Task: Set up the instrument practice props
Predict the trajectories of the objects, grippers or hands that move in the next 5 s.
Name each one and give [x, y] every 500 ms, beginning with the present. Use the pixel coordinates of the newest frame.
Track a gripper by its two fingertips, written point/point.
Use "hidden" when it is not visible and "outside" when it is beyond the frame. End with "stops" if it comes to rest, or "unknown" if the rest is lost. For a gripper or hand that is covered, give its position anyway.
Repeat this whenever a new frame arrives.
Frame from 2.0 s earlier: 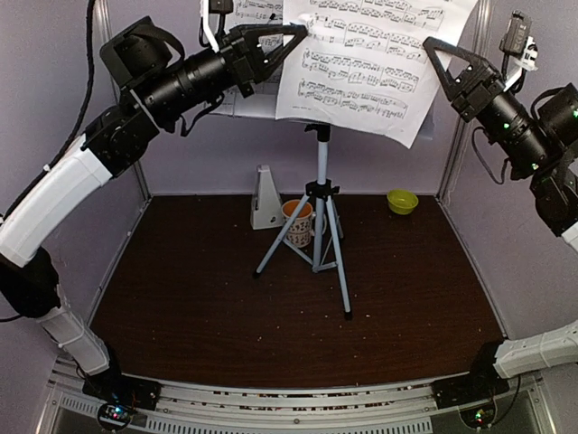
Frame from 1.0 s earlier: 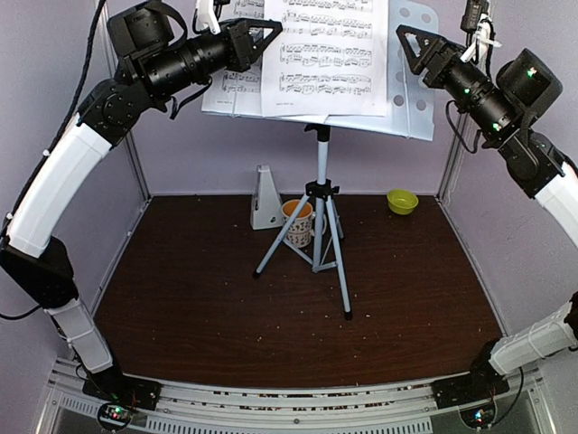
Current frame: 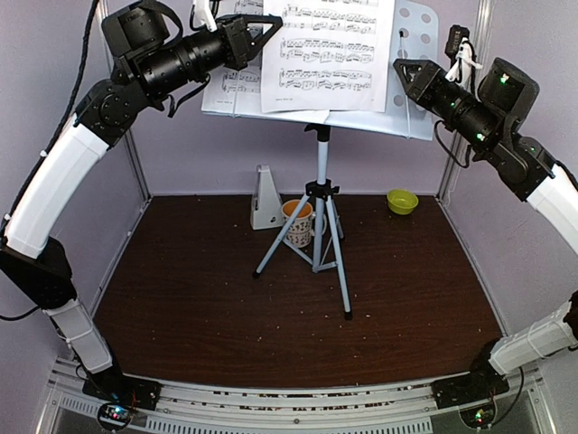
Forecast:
sheet music page: [327, 42] [320, 48] [334, 48] [349, 49] [361, 55] [362, 55] [366, 57] stops
robot's left gripper: [279, 22]/[279, 22] [272, 31]/[272, 31] [279, 26]/[279, 26] [295, 23]/[296, 23] [320, 42]/[321, 43] [322, 41]/[322, 41] [322, 40]/[327, 41] [317, 40]/[331, 43] [290, 22]/[310, 25] [282, 58]/[307, 66] [288, 58]/[300, 62]
robot's right gripper: [397, 63]/[403, 67] [400, 62]/[401, 63] [399, 60]/[399, 61] [396, 59]/[397, 59] stops

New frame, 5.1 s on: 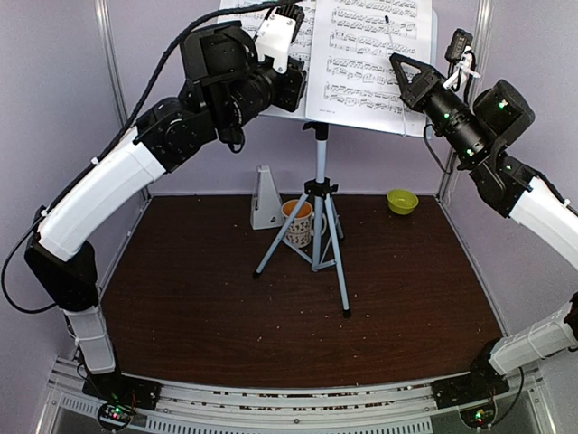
robot's left gripper: [291, 61]/[302, 65] [293, 63]/[304, 67] [302, 65]/[313, 70] [306, 63]/[318, 69] [300, 66]/[314, 72] [289, 49]/[306, 57] [231, 52]/[252, 59] [140, 125]/[171, 120] [203, 166]/[223, 171] [241, 148]/[249, 164] [251, 158]/[258, 173]
robot's right gripper: [392, 57]/[393, 57] [392, 57]/[393, 57] [392, 57]/[393, 57] [392, 57]/[393, 57] [390, 55]/[395, 58] [388, 51]/[399, 57] [428, 29]/[441, 40] [428, 124]/[445, 124] [423, 189]/[444, 188] [413, 195]/[435, 194] [405, 194]/[429, 192]

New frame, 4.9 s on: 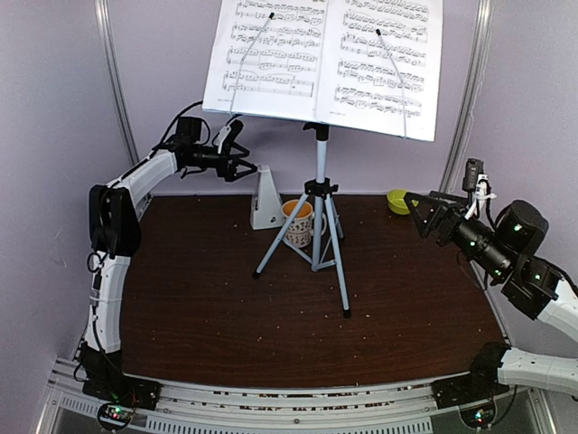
white metronome: [266, 202] [266, 202] [266, 202] [266, 202] [250, 208] [222, 218] [222, 244] [248, 274] [277, 284] [279, 275] [280, 270]
robot's left gripper: [249, 155]/[256, 171] [259, 161]/[267, 176] [269, 169]/[275, 182] [267, 177]/[272, 186] [245, 181]/[252, 187] [211, 185]/[223, 191] [210, 209]/[224, 220] [246, 241]/[259, 257] [281, 245]/[297, 258] [275, 239]/[293, 250] [273, 235]/[292, 244]
robot's right gripper: [406, 197]/[429, 195] [406, 192]/[430, 189] [405, 194]/[430, 191] [408, 192]/[432, 190] [413, 190]/[435, 188] [401, 195]/[423, 195] [390, 203]/[411, 202] [387, 207]/[406, 207] [384, 212]/[404, 213] [365, 236]/[386, 234] [333, 276]/[351, 271]

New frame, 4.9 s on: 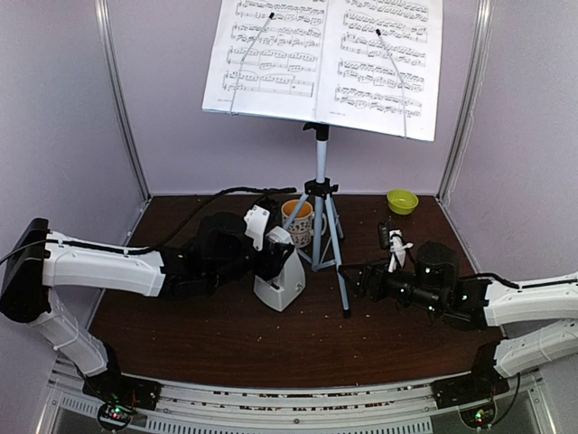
white metronome: [279, 272] [282, 261] [284, 260] [283, 259] [283, 256] [284, 256] [286, 253] [283, 257] [282, 258] [284, 256] [287, 251]
robot's left gripper: [272, 237]/[291, 246] [270, 226]/[290, 235] [269, 224]/[290, 233] [267, 225]/[287, 235] [266, 220]/[286, 230] [268, 221]/[288, 233] [268, 218]/[288, 231] [277, 220]/[293, 241] [281, 222]/[296, 245] [280, 218]/[296, 240] [281, 213]/[297, 235]
robot's right gripper: [340, 269]/[358, 264] [309, 284]/[325, 280] [304, 278]/[313, 277] [308, 276]/[308, 276] [312, 267]/[312, 267] [317, 263]/[319, 263] [315, 265]/[324, 266] [311, 279]/[323, 271] [300, 286]/[311, 277] [295, 288]/[303, 282] [301, 281]/[313, 275]

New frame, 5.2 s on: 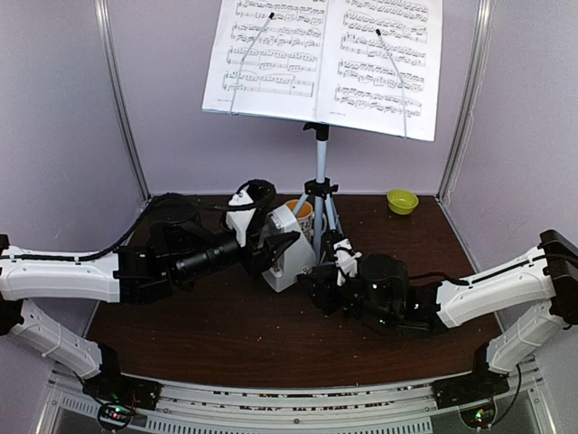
white metronome: [287, 250] [289, 249] [288, 249] [288, 246] [289, 242] [286, 248] [277, 262] [276, 273] [277, 280] [276, 286] [276, 286]
robot's left gripper: [281, 213]/[298, 234] [281, 211]/[298, 232] [281, 212]/[298, 232] [280, 211]/[297, 232] [278, 206]/[295, 228] [278, 213]/[296, 232] [271, 224]/[291, 236] [269, 239]/[290, 246] [268, 245]/[289, 250] [241, 225]/[272, 230] [226, 262]/[240, 264]
robot's right gripper: [300, 277]/[313, 270] [305, 272]/[314, 268] [308, 269]/[308, 269] [310, 267]/[311, 267] [314, 258]/[314, 258] [312, 265]/[313, 266] [317, 269]/[327, 271] [322, 272]/[335, 272] [320, 276]/[337, 275] [319, 275]/[340, 273] [314, 269]/[340, 267]

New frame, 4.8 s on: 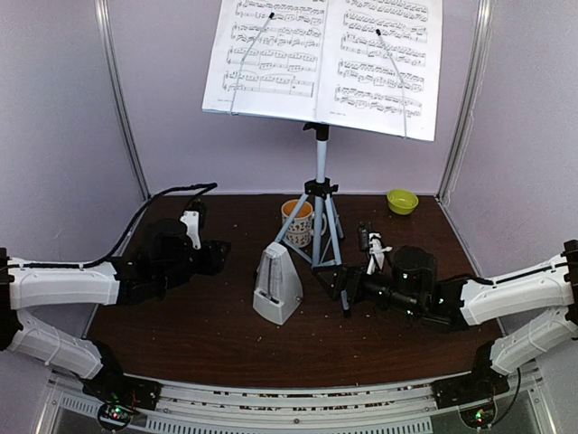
white metronome: [276, 286] [276, 286] [292, 291] [305, 295] [306, 295] [307, 295] [307, 293] [308, 287] [309, 289] [311, 296] [311, 298]
robot's left gripper: [213, 244]/[230, 246] [246, 282]/[254, 285] [276, 301]/[282, 305] [260, 293]/[268, 298] [250, 273]/[263, 280] [242, 271]/[258, 281] [241, 281]/[256, 293] [262, 297]/[272, 312] [257, 293]/[271, 323] [261, 294]/[276, 338] [274, 293]/[290, 332]
robot's right gripper: [315, 271]/[339, 268] [318, 270]/[345, 268] [318, 261]/[347, 263] [298, 258]/[333, 258] [283, 270]/[325, 270] [292, 275]/[323, 275] [304, 275]/[329, 273] [308, 266]/[331, 262] [310, 273]/[330, 264] [319, 282]/[333, 265] [316, 283]/[330, 267]

